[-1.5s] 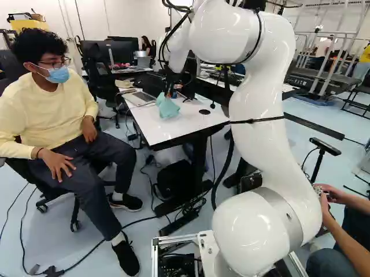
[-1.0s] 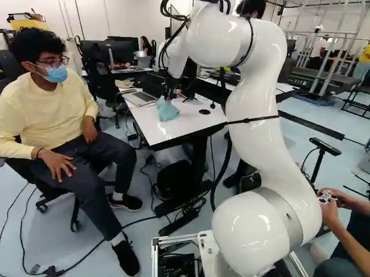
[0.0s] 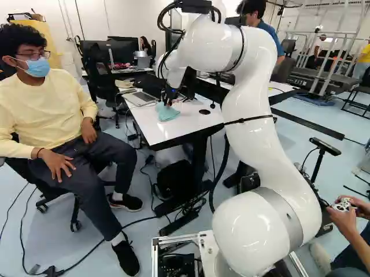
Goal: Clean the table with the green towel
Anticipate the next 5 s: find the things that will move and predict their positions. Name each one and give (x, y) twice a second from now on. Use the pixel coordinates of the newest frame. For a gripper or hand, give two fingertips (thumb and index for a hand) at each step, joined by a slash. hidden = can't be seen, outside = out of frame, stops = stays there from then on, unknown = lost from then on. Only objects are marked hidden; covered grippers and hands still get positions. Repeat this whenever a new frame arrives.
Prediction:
green towel: (167, 112) (166, 113) (166, 113) (166, 114) (166, 114) (165, 114) (161, 114) (158, 116) (164, 116) (170, 115) (169, 113)
robot's right gripper: (165, 107)/(167, 107) (165, 107)/(167, 107) (162, 108)/(164, 108) (162, 110)/(164, 110) (162, 110)/(164, 110) (162, 110)/(164, 110) (156, 109)/(158, 109) (153, 112)/(156, 112) (160, 113)/(163, 113) (168, 112)/(170, 112) (166, 110)/(169, 110)

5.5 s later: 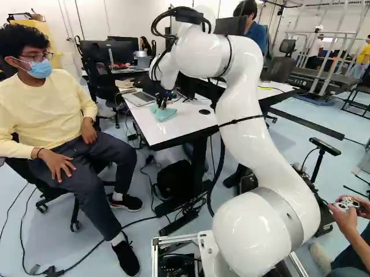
green towel: (163, 113) (159, 115) (160, 118) (164, 117) (169, 115) (172, 114) (170, 113) (170, 112) (169, 109) (169, 106) (169, 103)
white game controller: (347, 204) (347, 204) (346, 205) (346, 205) (347, 205) (347, 205) (347, 205) (346, 205) (343, 204) (339, 203) (334, 201)
observer's left hand: (73, 159)/(76, 169) (73, 159)/(76, 169) (73, 159)/(76, 169) (59, 164)/(56, 176) (44, 170)/(37, 184) (32, 174)/(21, 189) (37, 170)/(28, 184) (42, 162)/(36, 175) (44, 158)/(40, 170) (45, 156)/(43, 168) (47, 154)/(45, 166)
observer's right hand: (87, 143)/(90, 143) (87, 143)/(90, 143) (87, 143)/(90, 143) (76, 149)/(79, 149) (64, 155)/(68, 155) (56, 159)/(60, 160) (60, 154)/(64, 155) (61, 146)/(65, 147) (61, 142)/(65, 143) (61, 140)/(65, 141) (62, 138)/(66, 139)
operator's left hand: (352, 208)/(329, 205) (354, 208)/(328, 205) (353, 206)/(328, 205) (351, 206)/(328, 205) (349, 206)/(328, 206) (349, 205)/(328, 205) (351, 205)/(330, 205) (352, 205)/(330, 206) (348, 204)/(328, 204) (344, 201)/(325, 203) (340, 199)/(322, 201)
operator's right hand: (353, 199)/(339, 197) (353, 199)/(339, 197) (353, 199)/(339, 197) (353, 199)/(339, 197) (353, 199)/(339, 197) (353, 199)/(339, 197) (353, 200)/(341, 197) (351, 200)/(341, 197) (347, 199)/(338, 196) (342, 197)/(334, 195) (337, 195)/(330, 193)
robot's right gripper: (159, 109)/(162, 109) (154, 112)/(157, 112) (156, 115)/(159, 115) (164, 115)/(166, 115) (170, 113)/(172, 113) (168, 110)/(170, 110) (166, 110)/(168, 110) (166, 106)/(168, 106) (166, 103)/(168, 104) (166, 100)/(168, 100) (166, 94)/(169, 94)

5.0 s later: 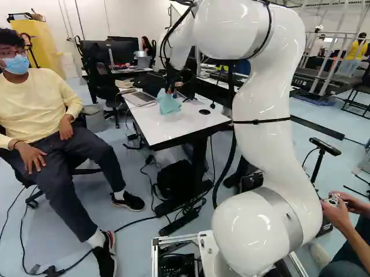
green towel: (169, 103) (169, 99) (169, 95) (170, 94) (169, 95) (173, 98) (182, 99) (191, 99) (198, 98) (206, 98) (209, 98)
robot's right gripper: (166, 94)/(169, 94) (166, 90)/(169, 90) (167, 87)/(169, 87) (167, 85)/(170, 85) (167, 86)/(170, 87) (171, 89)/(174, 89) (180, 89)/(183, 90) (189, 89)/(192, 90) (197, 89)/(200, 90) (205, 89)/(208, 89) (207, 88)/(210, 89)

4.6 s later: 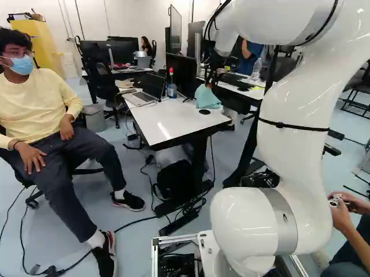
green towel: (207, 98) (209, 98) (211, 98) (212, 101) (210, 111) (209, 114) stops
white game controller: (337, 201) (337, 201) (338, 201) (338, 201) (338, 201) (339, 201) (339, 201) (340, 201) (344, 202) (347, 203) (360, 204)
operator's left hand: (340, 200)/(328, 203) (341, 200)/(328, 203) (342, 201)/(328, 203) (342, 202)/(328, 203) (342, 202)/(328, 203) (343, 202)/(328, 203) (345, 202)/(329, 203) (345, 202)/(330, 203) (342, 202)/(330, 203) (339, 201)/(331, 203) (353, 205)/(342, 207)
operator's right hand: (341, 197)/(331, 193) (341, 197)/(331, 193) (341, 197)/(331, 194) (341, 196)/(331, 194) (341, 196)/(331, 194) (341, 196)/(331, 193) (341, 195)/(332, 193) (342, 195)/(332, 192) (345, 195)/(334, 194) (347, 196)/(336, 196) (357, 197)/(347, 199)
robot's right gripper: (206, 89)/(209, 89) (208, 88)/(211, 89) (211, 88)/(214, 89) (211, 88)/(214, 89) (206, 86)/(219, 89) (203, 84)/(224, 88) (198, 85)/(219, 89) (193, 86)/(215, 90) (193, 87)/(215, 91) (193, 90)/(215, 93) (193, 94)/(214, 97)

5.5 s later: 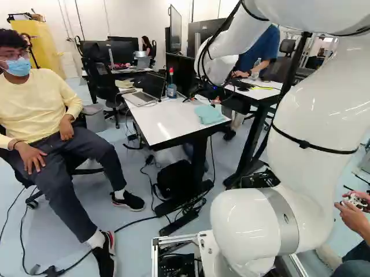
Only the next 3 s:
white game controller: (355, 202) (360, 205) (364, 208) hidden hidden hidden hidden
operator's left hand: (344, 201)/(335, 204) (350, 207)/(340, 209) (356, 212)/(344, 214) outside outside outside outside
robot's right gripper: (193, 99)/(214, 102) (192, 107)/(214, 108) (191, 114)/(215, 114) (191, 119)/(215, 119) (191, 124)/(215, 123) stops

